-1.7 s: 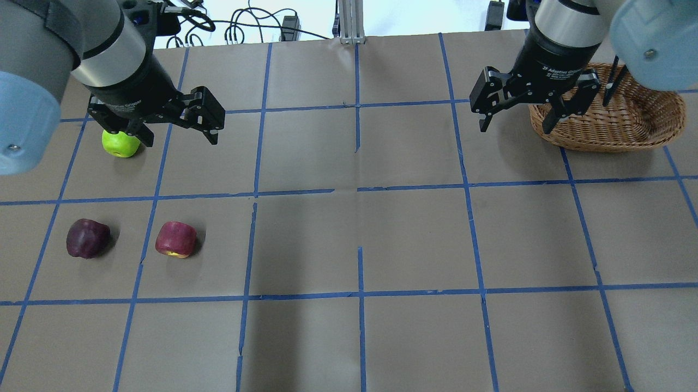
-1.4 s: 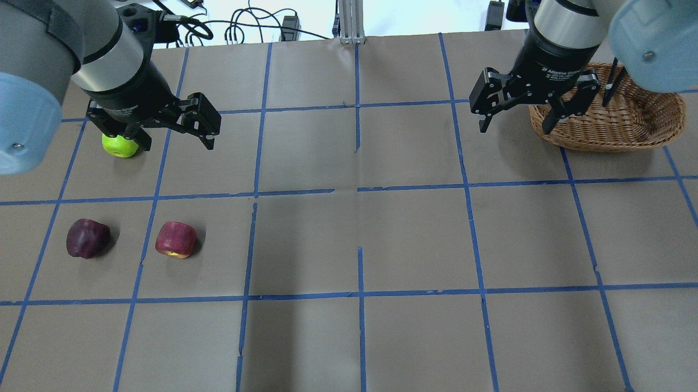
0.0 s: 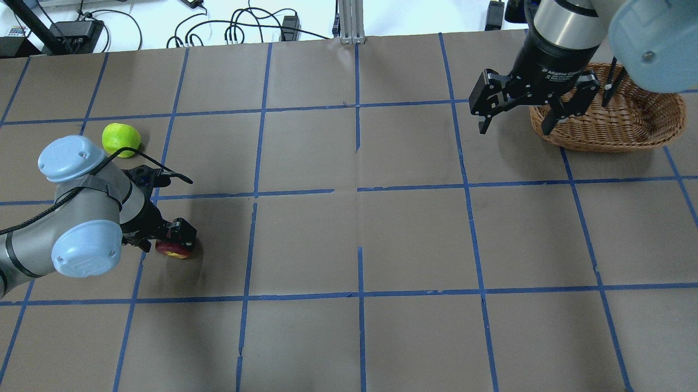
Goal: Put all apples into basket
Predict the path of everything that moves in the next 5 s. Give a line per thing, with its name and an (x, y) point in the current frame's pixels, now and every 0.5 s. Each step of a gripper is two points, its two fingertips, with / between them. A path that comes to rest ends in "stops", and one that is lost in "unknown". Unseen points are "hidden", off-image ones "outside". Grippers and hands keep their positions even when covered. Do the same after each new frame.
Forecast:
red apple: (177, 240) (180, 227) (252, 186) (323, 173) (353, 176) (355, 175) (357, 174) (358, 174) (358, 174) (358, 174) (365, 173)
robot's left gripper: (154, 247)/(192, 245) (166, 234)/(197, 233) (238, 191)/(270, 187) (325, 174)/(355, 166) (331, 180)/(367, 171) (278, 140)/(317, 127) (185, 152)/(226, 144) (86, 180)/(126, 183) (68, 210)/(100, 218) (80, 237)/(108, 244) (88, 238)/(111, 243)
robot's right gripper: (483, 130)/(541, 131) (484, 131)/(541, 132) (484, 131)/(542, 132) (485, 130)/(543, 132) (487, 130)/(544, 132) (471, 128)/(524, 130) (399, 136)/(447, 136) (345, 165)/(386, 162) (339, 177)/(378, 175) (340, 179)/(377, 177) (350, 174)/(380, 172)

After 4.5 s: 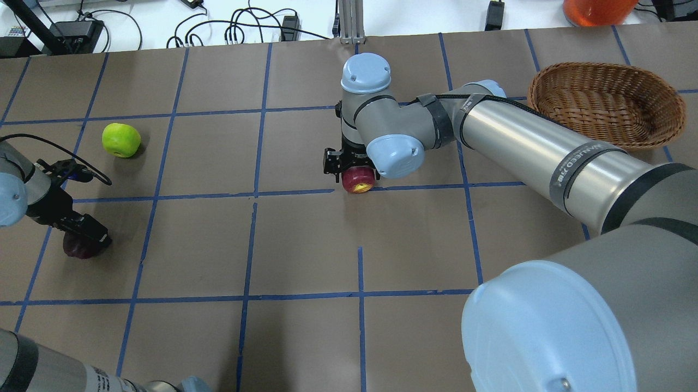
red apple: (358, 174) (364, 173) (437, 136) (554, 78) (617, 88) (635, 95) (641, 99) stops
dark purple apple: (86, 240) (88, 240) (135, 204) (215, 150) (322, 163) (347, 175) (352, 184) stops
robot's left gripper: (79, 235)/(107, 243) (87, 239)/(111, 244) (111, 200)/(137, 198) (208, 157)/(237, 146) (320, 163)/(349, 153) (337, 190)/(371, 182) (314, 153)/(350, 137) (227, 114)/(266, 101) (118, 112)/(155, 114) (92, 125)/(123, 132) (106, 135)/(135, 141)
robot's right gripper: (339, 180)/(376, 177) (349, 175)/(379, 174) (408, 117)/(441, 120) (534, 75)/(571, 76) (600, 90)/(637, 86) (618, 96)/(652, 91) (623, 100)/(664, 94) (584, 85)/(627, 79) (424, 101)/(465, 99) (343, 151)/(382, 151) (333, 170)/(371, 173)

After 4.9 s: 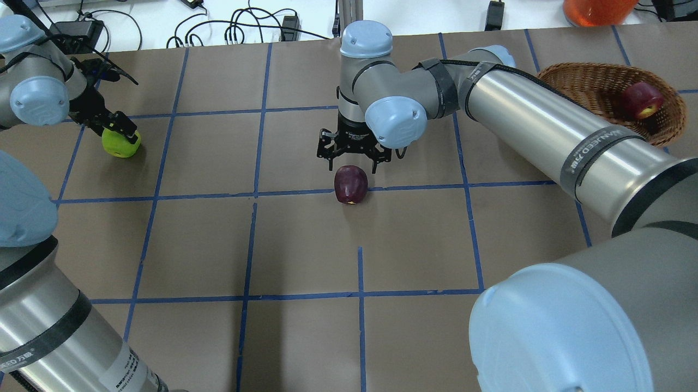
dark purple apple: (351, 184) (351, 184) (354, 185) (360, 170) (467, 111) (587, 93) (614, 103) (617, 101) (601, 92) (579, 88) hidden
green apple: (121, 139) (129, 137) (166, 122) (219, 125) (296, 141) (366, 173) (365, 171) (368, 173) (361, 172) stops
robot's left gripper: (103, 133)/(133, 140) (116, 132)/(144, 140) (151, 115)/(181, 120) (205, 122)/(240, 120) (279, 140)/(313, 133) (348, 170)/(381, 163) (344, 178)/(383, 169) (289, 173)/(336, 164) (217, 169)/(272, 168) (175, 155)/(233, 153) (152, 148)/(211, 143)
robot's right gripper: (333, 168)/(372, 171) (333, 175)/(371, 178) (336, 182)/(373, 185) (345, 170)/(375, 173) (449, 105)/(481, 113) (565, 90)/(601, 89) (598, 103)/(632, 100) (599, 96)/(642, 92) (546, 81)/(590, 80) (408, 112)/(450, 113) (341, 153)/(382, 151)

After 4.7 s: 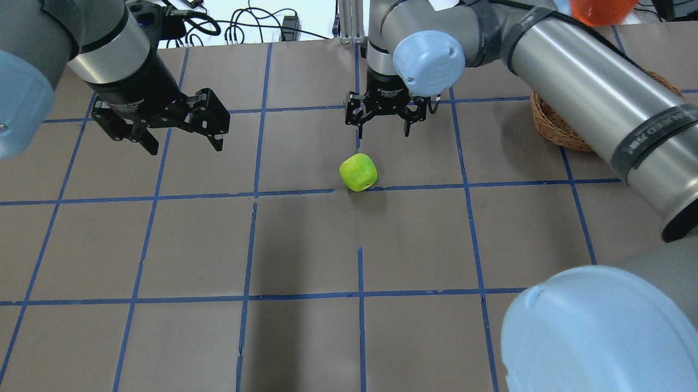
green apple: (359, 172) (359, 172) (354, 171) (353, 171) (352, 168) (354, 166) (355, 165) (414, 120) (527, 74) (609, 73) (634, 89)
robot's left gripper: (160, 150)/(219, 146) (150, 146)/(209, 141) stops
robot's right gripper: (364, 136)/(406, 134) (334, 166)/(374, 162) (333, 172)/(371, 169) (336, 177)/(372, 173) (334, 170)/(372, 167) (335, 175)/(371, 172) (337, 172)/(370, 169) (379, 128)/(414, 130) (508, 69)/(549, 73) (604, 80)/(647, 81) (612, 91)/(652, 94)

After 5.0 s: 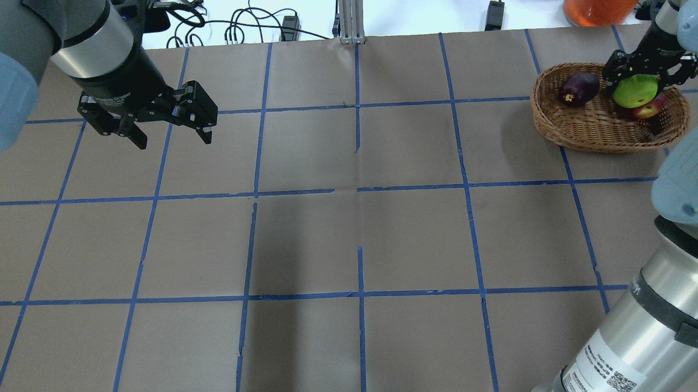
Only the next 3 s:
green apple: (635, 90) (628, 97) (621, 104) (616, 109) stops
robot's right gripper: (612, 91)/(652, 94) (608, 96)/(651, 99) (610, 85)/(656, 89) (579, 59)/(633, 66) (506, 82)/(566, 89) (494, 111)/(555, 117) (493, 116)/(554, 122)

